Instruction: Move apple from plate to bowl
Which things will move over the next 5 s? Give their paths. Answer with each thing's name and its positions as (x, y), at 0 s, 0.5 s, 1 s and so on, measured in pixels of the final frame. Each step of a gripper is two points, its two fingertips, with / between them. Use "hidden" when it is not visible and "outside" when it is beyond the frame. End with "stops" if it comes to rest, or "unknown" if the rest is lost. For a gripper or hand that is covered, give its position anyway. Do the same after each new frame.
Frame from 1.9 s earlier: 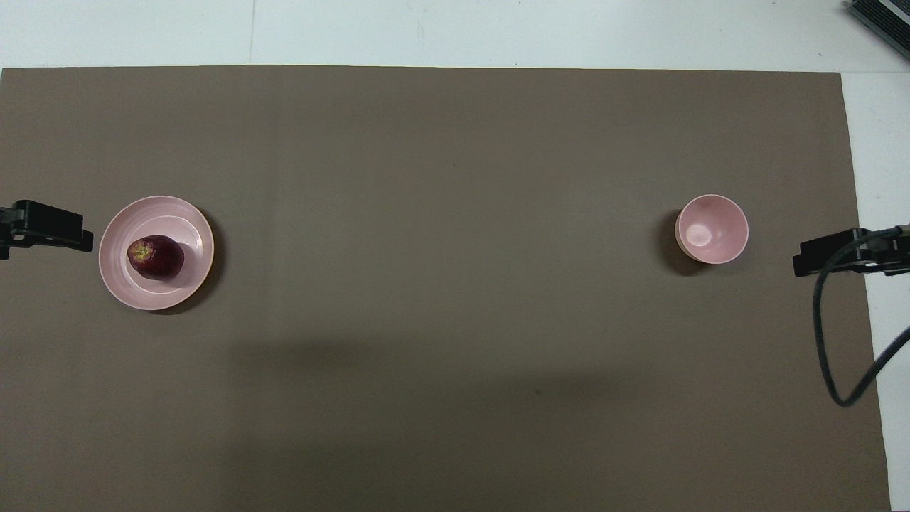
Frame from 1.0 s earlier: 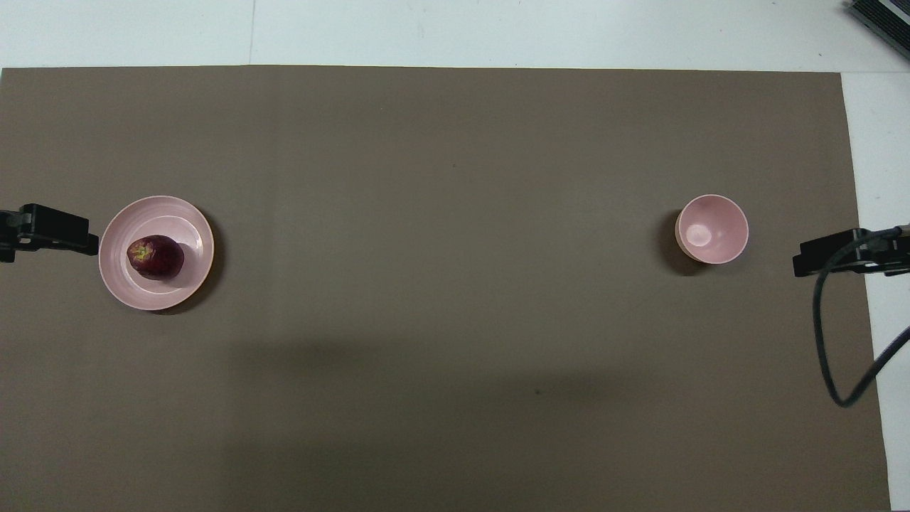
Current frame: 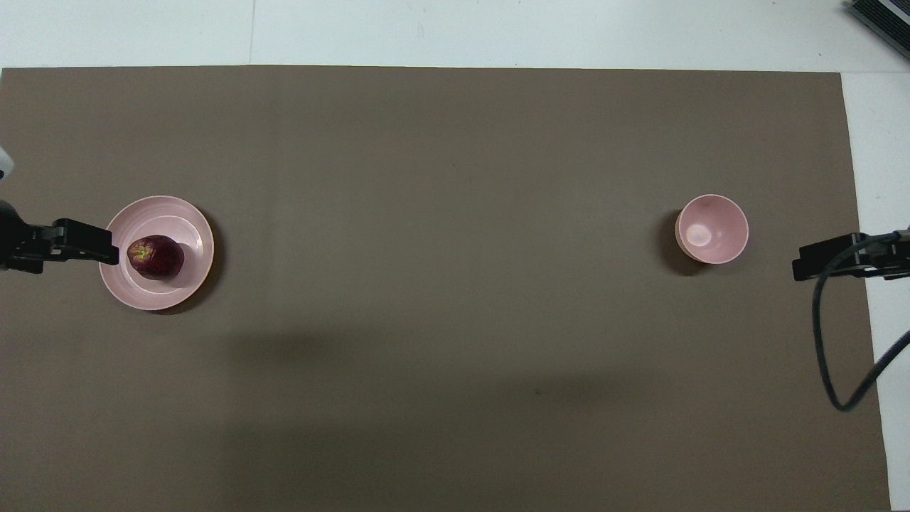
red apple: (155, 257) (155, 257) (155, 257) (155, 257) (150, 248) (144, 239) (141, 233) (122, 213) (196, 249) (314, 264) (376, 263)
robot's left gripper: (133, 254)/(66, 263) (154, 247)/(95, 255) (177, 236)/(125, 241) (185, 250)/(134, 254) (175, 262)/(135, 263) (163, 247)/(123, 249) (159, 226)/(116, 224) (150, 223)/(100, 216) (224, 253)/(185, 256) (350, 256)/(313, 285) (406, 243)/(374, 287)
robot's right gripper: (885, 271)/(801, 271) (883, 272)/(800, 272) (883, 273)/(800, 273) (883, 273)/(799, 273) (883, 273)/(799, 273) (883, 273)/(800, 273) (875, 263)/(791, 265) (772, 252)/(710, 252) (687, 246)/(643, 238) (604, 235)/(572, 221) (577, 253)/(556, 232)

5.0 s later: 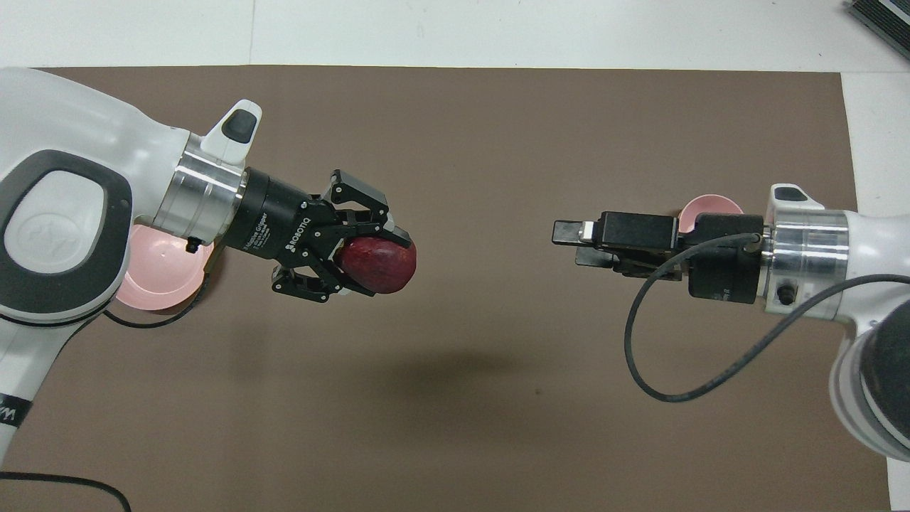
red apple: (377, 263) (405, 247) (466, 244) (493, 236) (535, 261) (540, 263) (540, 263) (571, 267) (652, 269) (690, 238) (709, 229)
robot's left gripper: (406, 242)/(374, 286) (489, 215)/(466, 273) (505, 218)/(488, 283) (524, 207)/(513, 274) (563, 229)/(550, 296) (567, 230)/(554, 298) (542, 216)/(523, 301) (456, 279)/(410, 341) (337, 295)/(277, 336) (258, 283)/(184, 298) (183, 253)/(106, 242)
robot's right gripper: (576, 253)/(557, 232) (545, 257)/(523, 237) (547, 257)/(525, 236) (547, 257)/(525, 236) (547, 257)/(525, 237) (543, 256)/(523, 238) (541, 259)/(522, 236) (584, 265)/(553, 251) (670, 269)/(626, 266) (712, 228)/(663, 238) (745, 201)/(698, 215)

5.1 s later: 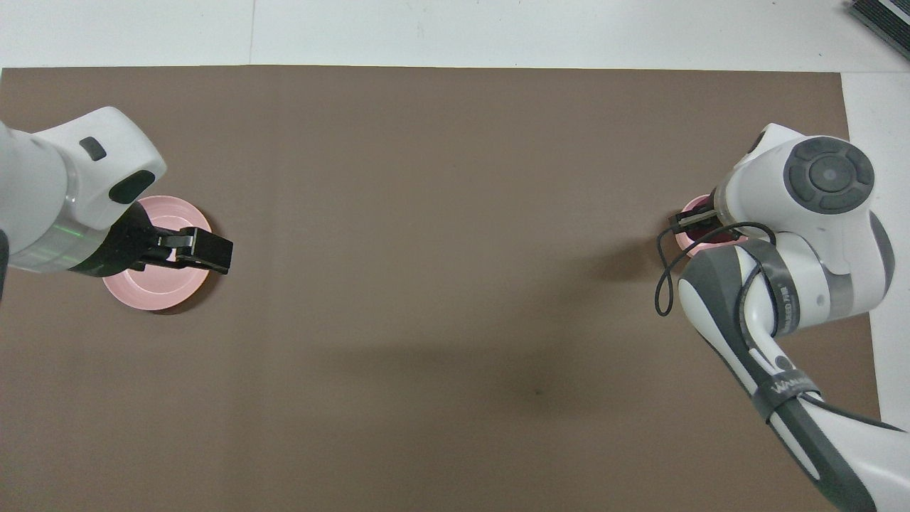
robot's left gripper: (162, 249)/(85, 238) (100, 243)/(22, 234) (74, 245)/outside (68, 250)/outside stops
robot's right gripper: (746, 202)/(700, 215) (742, 208)/(697, 221) (736, 216)/(692, 228) (735, 217)/(689, 230) (739, 209)/(686, 221) (776, 215)/(713, 219) (776, 255)/(707, 254) (761, 262)/(687, 258) (894, 279)/(807, 277) (879, 284)/(797, 291) (893, 274)/(812, 284)

